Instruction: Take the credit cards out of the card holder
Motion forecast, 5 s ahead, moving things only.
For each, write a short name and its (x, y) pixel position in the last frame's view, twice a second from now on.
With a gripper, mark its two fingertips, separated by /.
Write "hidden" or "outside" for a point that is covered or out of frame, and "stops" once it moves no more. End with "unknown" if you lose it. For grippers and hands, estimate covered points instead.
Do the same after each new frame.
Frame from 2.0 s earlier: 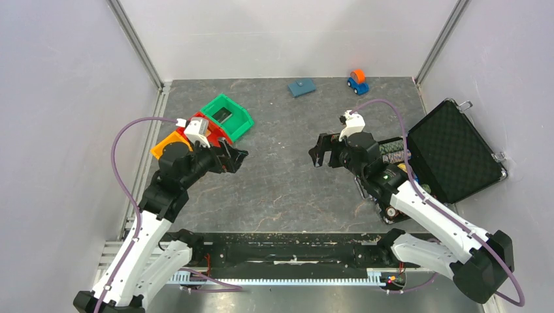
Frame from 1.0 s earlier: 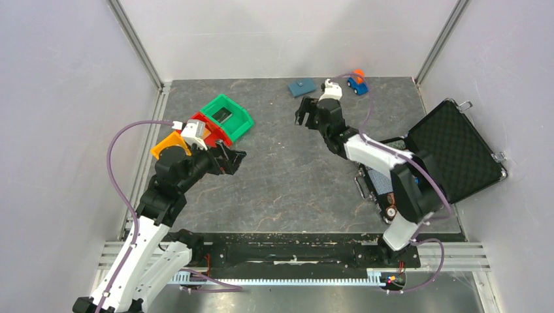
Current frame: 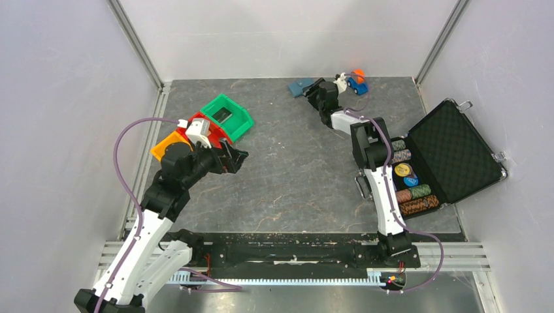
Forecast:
blue card holder: (302, 87) (302, 87) (302, 89) (305, 106) (301, 146) (297, 186) (302, 198) stops
robot's left gripper: (227, 150)/(246, 152) (227, 150)/(247, 152) (227, 150)/(247, 152) (228, 150)/(247, 152) (227, 150)/(246, 152) (228, 158)/(248, 158) (255, 182)/(274, 183) (285, 193)/(298, 197) (292, 198)/(304, 203) stops
robot's right gripper: (305, 89)/(313, 97) (306, 87)/(310, 93) (310, 91)/(310, 91) (315, 107)/(315, 107) (312, 144)/(312, 144) (307, 188)/(307, 188) (311, 196)/(311, 196) (313, 198)/(315, 198) (314, 202)/(318, 202) (312, 203)/(315, 204) (313, 203)/(313, 203)

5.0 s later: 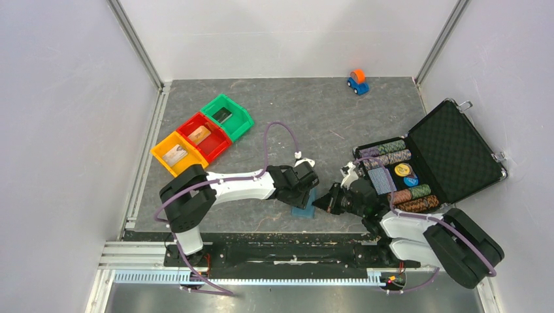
robot's left gripper: (293, 201)/(304, 205) (295, 199)/(304, 202) (300, 201)/(301, 201) (300, 199)/(300, 199) (290, 197)/(290, 197) (290, 200)/(290, 200) (288, 201)/(288, 201) (286, 202)/(286, 202) (282, 204)/(282, 204) (278, 204)/(278, 204) (277, 201)/(277, 201)
robot's right gripper: (313, 203)/(313, 203) (312, 203)/(312, 203) (312, 203)/(312, 203) (315, 202)/(315, 202) (317, 195)/(321, 194) (306, 198)/(325, 195) (297, 207)/(319, 201) (301, 205)/(322, 200) (306, 195)/(326, 191) (326, 194)/(341, 193) (329, 196)/(340, 196)

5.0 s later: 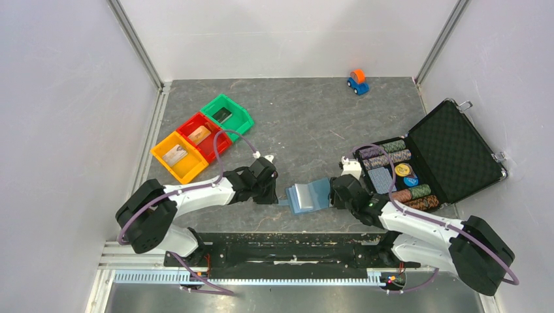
robot's right gripper: (329, 196)/(340, 196) (320, 180)/(333, 179) (293, 189)/(302, 186) (292, 194)/(309, 189) (294, 202)/(314, 196) (299, 199)/(314, 195) (298, 199)/(316, 194) (297, 202)/(316, 197) (301, 199)/(316, 195) (303, 197)/(316, 194) (309, 195)/(320, 192)

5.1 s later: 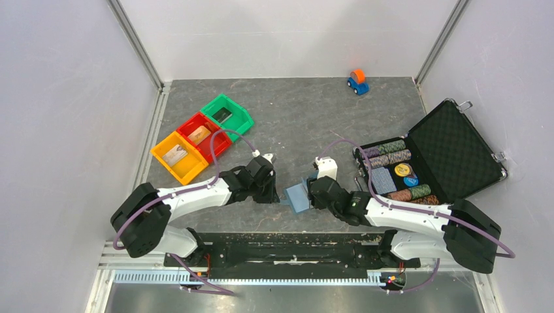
robot's left gripper: (278, 200)/(278, 200) (275, 199)/(275, 199) (271, 195)/(271, 195) (279, 184)/(283, 184) (291, 185)/(295, 185) (288, 191)/(292, 190) (289, 190)/(294, 189) (293, 191)/(298, 190) (297, 189)/(303, 188) (301, 190)/(302, 190) (300, 192)/(300, 192)
robot's right gripper: (309, 195)/(321, 192) (313, 192)/(323, 190) (318, 196)/(326, 194) (317, 192)/(324, 191) (308, 181)/(314, 180) (305, 187)/(310, 186) (314, 198)/(318, 198) stops

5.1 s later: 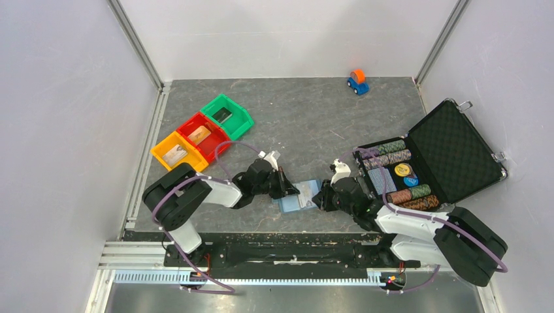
white credit card: (305, 195) (296, 195) (288, 185) (290, 188) (292, 184) (295, 181) (297, 192) (298, 200) (295, 199) (283, 185) (231, 151)
robot's left gripper: (299, 192)/(299, 192) (291, 191)/(291, 191) (281, 182)/(281, 182) (284, 186)/(284, 186) (286, 182)/(286, 182) (288, 178)/(288, 178) (279, 187)/(289, 186) (288, 193)/(294, 195) (293, 195)/(293, 195) (279, 176)/(279, 176) (219, 142)/(219, 142)
robot's right gripper: (313, 198)/(317, 198) (314, 200)/(318, 199) (302, 200)/(306, 198) (294, 199)/(297, 195) (298, 190)/(305, 187) (298, 183)/(298, 183) (300, 197)/(300, 197) (301, 204)/(301, 204) (301, 207)/(301, 206) (300, 199)/(303, 189) (300, 195)/(308, 185)

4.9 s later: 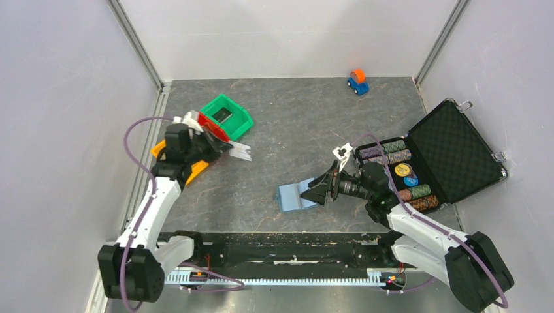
white credit card: (239, 151) (190, 148) (175, 149) (174, 152) (174, 153) (174, 153) (174, 153) (175, 154) (175, 155) hidden hidden
robot's left gripper: (232, 146)/(232, 146) (175, 136)/(175, 136) (159, 142)/(159, 142) (161, 144)/(161, 144) (164, 148)/(164, 148) (163, 149)/(164, 147) (160, 150)/(164, 144) (153, 145)/(158, 135) (179, 137)/(188, 126) (224, 161)/(235, 154) (227, 172)/(238, 166)
robot's right gripper: (300, 195)/(307, 185) (302, 199)/(309, 188) (302, 198)/(309, 187) (303, 198)/(310, 187) (303, 198)/(311, 187) (303, 198)/(312, 187) (303, 196)/(313, 187) (304, 194)/(316, 188) (305, 189)/(317, 185) (296, 192)/(306, 188) (286, 203)/(305, 195)

